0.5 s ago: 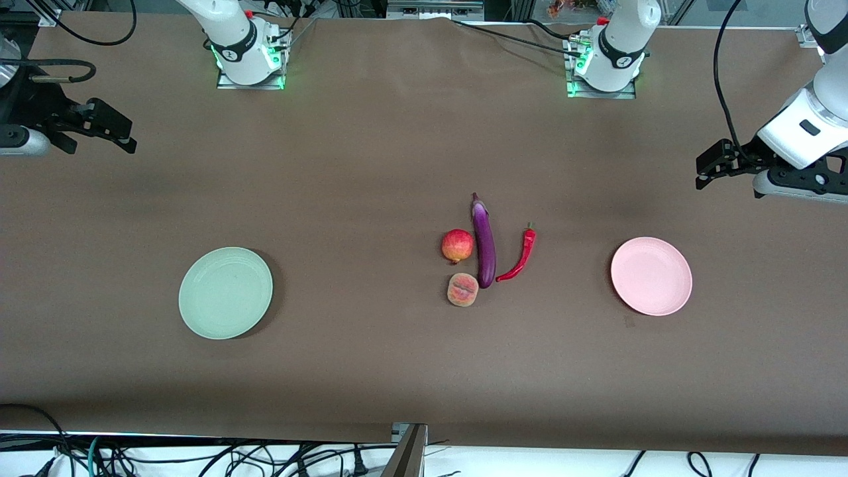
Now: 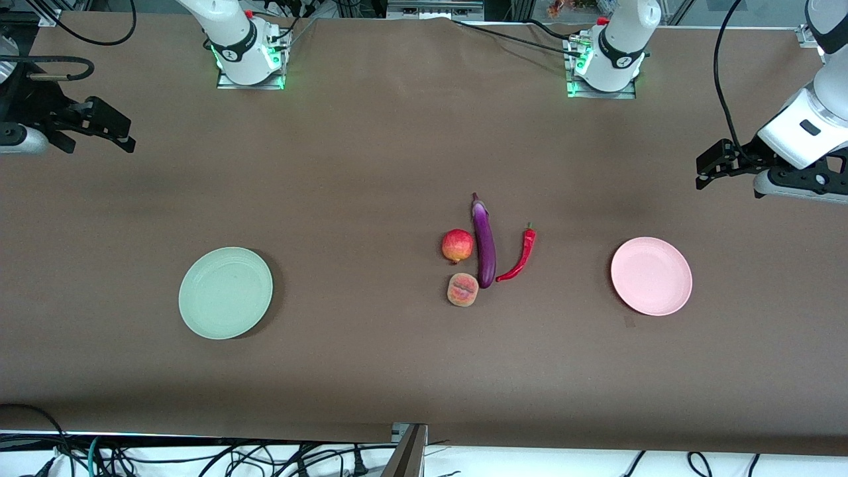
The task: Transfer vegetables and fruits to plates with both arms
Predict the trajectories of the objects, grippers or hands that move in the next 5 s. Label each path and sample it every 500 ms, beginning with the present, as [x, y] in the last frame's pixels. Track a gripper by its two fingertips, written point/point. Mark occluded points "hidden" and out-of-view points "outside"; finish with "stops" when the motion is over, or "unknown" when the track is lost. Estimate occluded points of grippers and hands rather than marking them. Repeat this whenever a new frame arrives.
red pomegranate: [457, 245] [457, 245] [457, 245] [457, 245] [457, 245] [457, 246] [456, 248] [448, 251] [377, 268] [224, 298] [211, 288]
red chili pepper: [521, 257] [521, 257] [521, 257] [521, 257] [521, 257] [521, 255] [549, 259] [606, 271] [645, 277] [657, 286] [657, 286]
robot's left gripper: [699, 185]/[752, 192] [674, 187]/[722, 195] [600, 200]/[640, 213] [538, 234]/[571, 248] [512, 240]/[542, 255] [520, 248]/[531, 253] [547, 252]/[554, 255] [625, 264]/[632, 267] [652, 268]/[662, 274] [625, 261]/[658, 280] [528, 240]/[564, 248]
robot's right gripper: [74, 148]/[129, 147] [115, 154]/[166, 150] [291, 211]/[334, 214] [388, 242]/[425, 249] [423, 244]/[456, 252] [434, 244]/[466, 252] [438, 247]/[470, 255] [441, 253]/[467, 260] [355, 273]/[387, 277] [201, 308]/[233, 304] [201, 303]/[236, 299]

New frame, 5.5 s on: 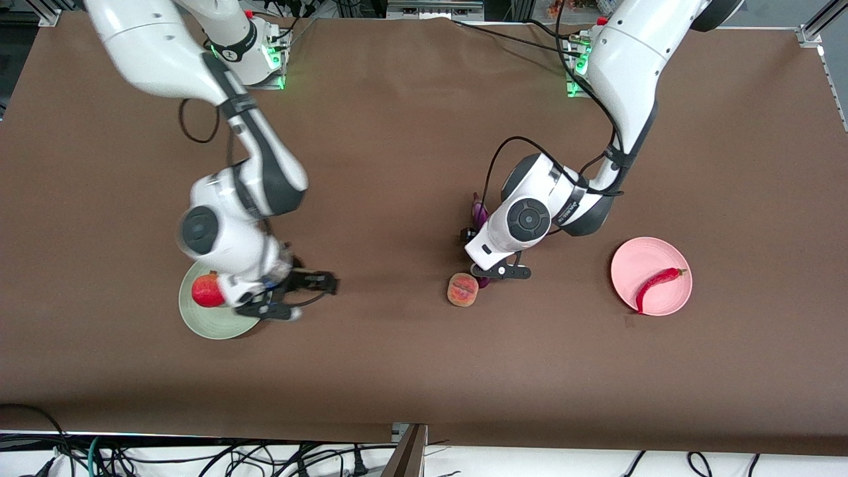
pink-orange peach: [462, 289] [462, 289] [462, 289] [462, 289] [462, 289] [433, 300] [401, 312] [296, 314] [240, 305] [232, 297] [231, 293]
purple eggplant: [484, 241] [486, 240] [542, 245] [598, 250] [655, 255] [658, 262] [656, 270] stops
red chili pepper: [657, 286] [657, 286] [657, 286] [657, 286] [657, 286] [668, 293] [680, 301] stops
robot's left gripper: [470, 239]/[505, 241] [478, 247]/[499, 248] [519, 246]/[534, 246] [598, 258]/[612, 262] [643, 268]/[656, 273] [650, 271]/[668, 281] [642, 267]/[677, 287] [647, 277]/[685, 298] [648, 262]/[694, 280] [679, 233]/[733, 232] [696, 184]/[749, 180]
robot's right gripper: [301, 288]/[336, 291] [381, 275]/[413, 282] [423, 280]/[454, 289] [440, 281]/[470, 288] [444, 283]/[473, 290] [450, 288]/[472, 294] [404, 304]/[429, 310] [273, 311]/[301, 310] [205, 301]/[229, 298] [213, 302]/[244, 300] [183, 286]/[224, 283]

